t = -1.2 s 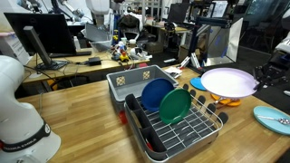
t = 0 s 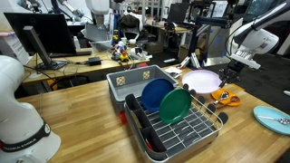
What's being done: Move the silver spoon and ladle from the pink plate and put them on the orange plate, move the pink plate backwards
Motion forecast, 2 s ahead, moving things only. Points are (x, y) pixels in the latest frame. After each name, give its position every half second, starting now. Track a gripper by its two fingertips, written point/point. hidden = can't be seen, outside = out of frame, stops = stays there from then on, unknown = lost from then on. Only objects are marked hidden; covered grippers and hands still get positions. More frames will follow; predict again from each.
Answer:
pink plate: (203, 81) (201, 87) (200, 92) (198, 93) (197, 94)
gripper: (221, 88)/(220, 87) (219, 93)/(218, 93) (219, 95)/(218, 95) (219, 95)/(215, 94) (221, 92)/(210, 89)

